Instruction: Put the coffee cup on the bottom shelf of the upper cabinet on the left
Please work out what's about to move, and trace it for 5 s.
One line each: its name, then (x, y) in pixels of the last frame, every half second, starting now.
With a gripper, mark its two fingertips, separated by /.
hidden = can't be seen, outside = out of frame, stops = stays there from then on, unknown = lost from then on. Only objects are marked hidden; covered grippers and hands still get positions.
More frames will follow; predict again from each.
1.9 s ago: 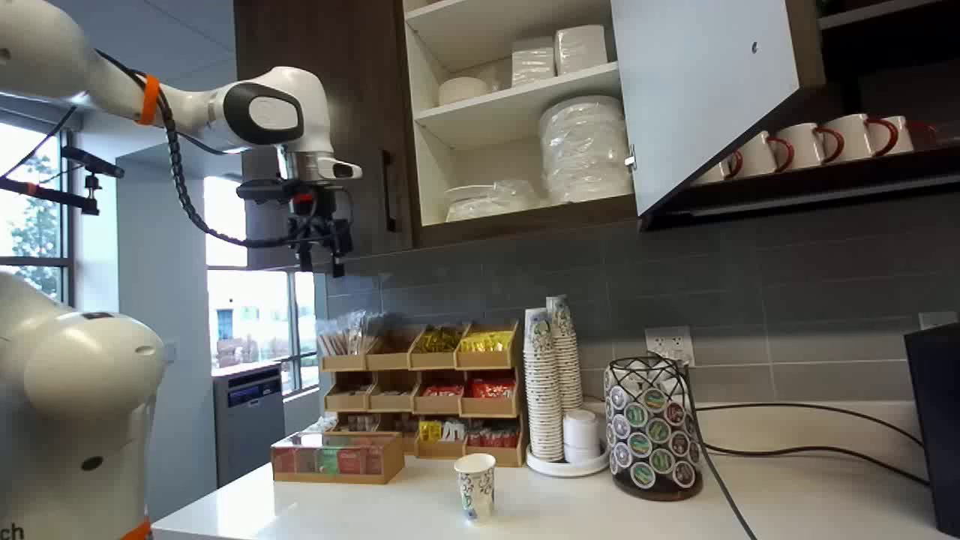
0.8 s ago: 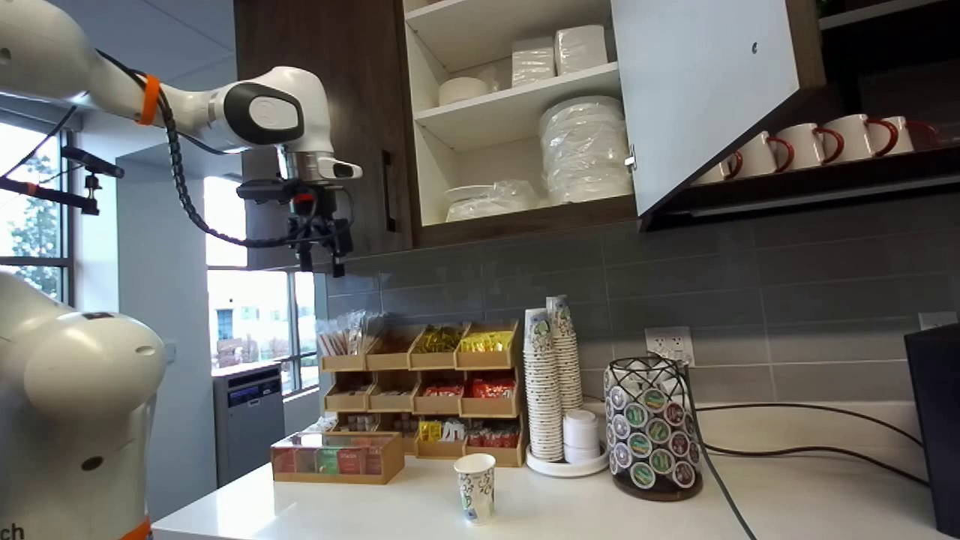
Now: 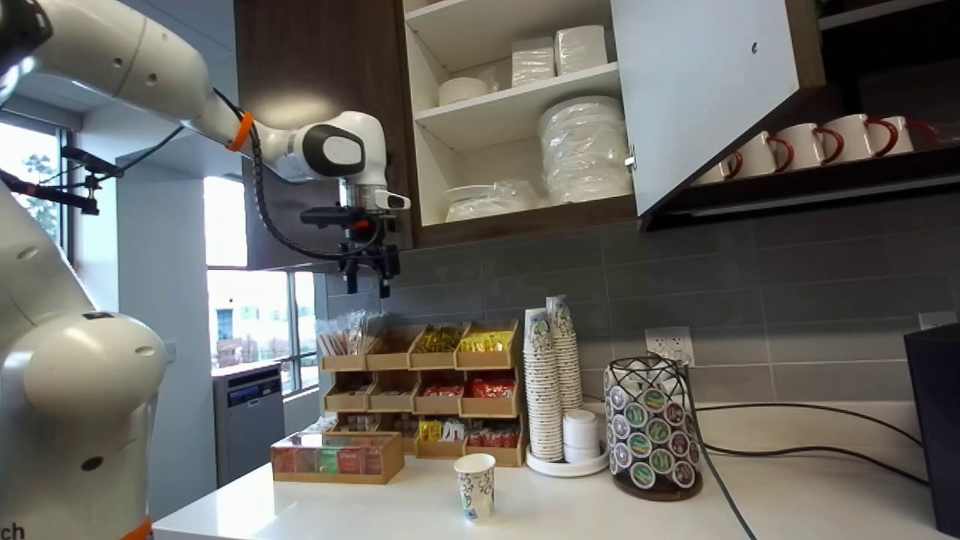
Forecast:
gripper: (384, 297)/(353, 293) (434, 322)/(401, 324) (438, 325)/(404, 328) (438, 326)/(404, 329) (445, 373)/(412, 374) (460, 408)/(428, 410) (460, 415)/(429, 414) (465, 442)/(436, 435) (482, 462)/(454, 453) (490, 476)/(463, 464) (492, 484)/(471, 471)

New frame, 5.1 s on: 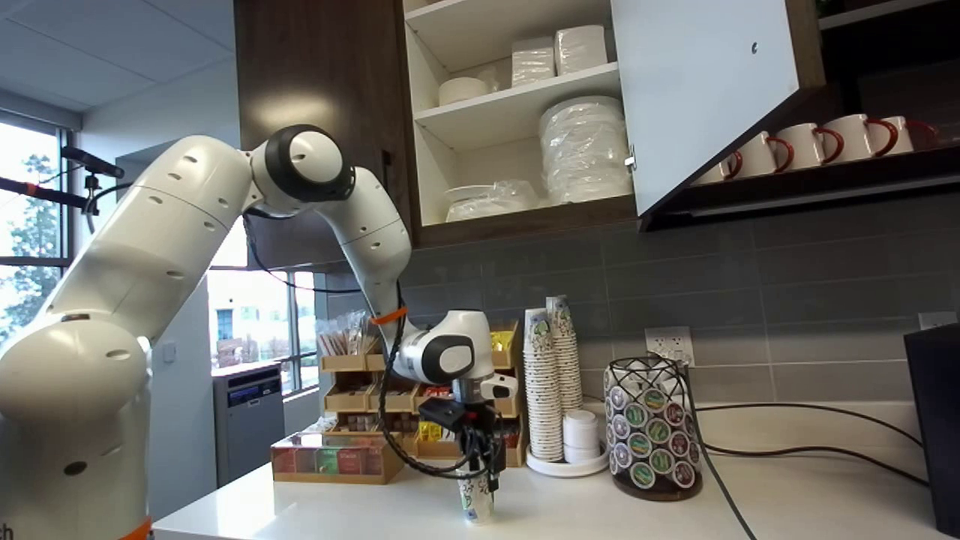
patterned paper coffee cup: (475, 486) (475, 487) (486, 468) (497, 394) (497, 368) (498, 339) (505, 274) (497, 239) (500, 233) (507, 200) (511, 178)
gripper: (491, 487)/(473, 476) (486, 487)/(483, 485) (495, 460)/(494, 460) (502, 379)/(501, 379) (496, 356)/(495, 355) (506, 329)/(505, 329) (517, 259)/(516, 259) (510, 226)/(509, 226) (512, 222)/(511, 222) (525, 170)/(524, 170) (524, 162)/(523, 162)

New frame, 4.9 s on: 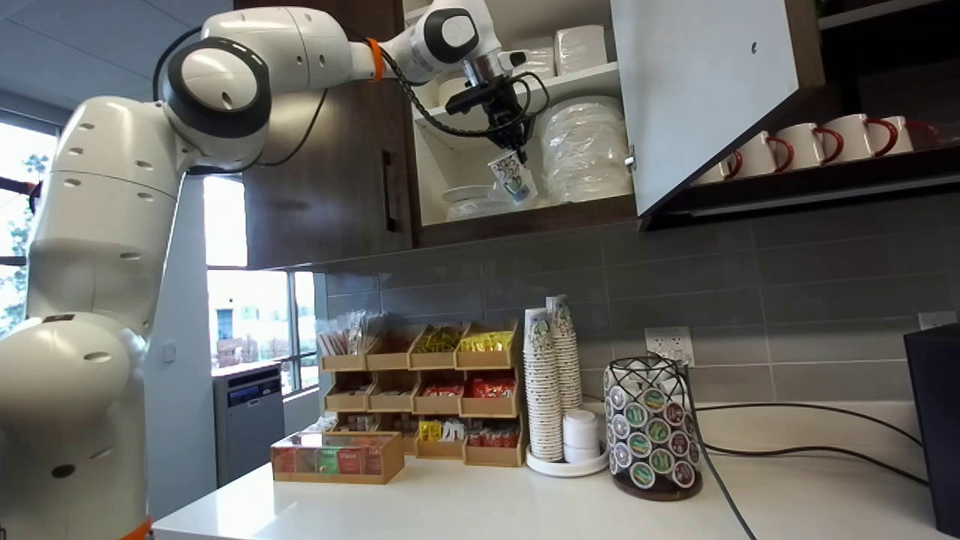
patterned paper coffee cup: (511, 177) (509, 181) (507, 186) (507, 186) (509, 189) (512, 187) (515, 187) (521, 187) (528, 186) stops
gripper: (525, 162)/(524, 163) (523, 163)/(522, 163) (521, 174)/(520, 174) (521, 174)/(520, 174) (531, 187)/(516, 189) (540, 173)/(509, 178) (537, 179)/(514, 181) (537, 174)/(532, 175) (542, 169)/(540, 169) (547, 171)/(536, 172) (555, 142)/(530, 147)

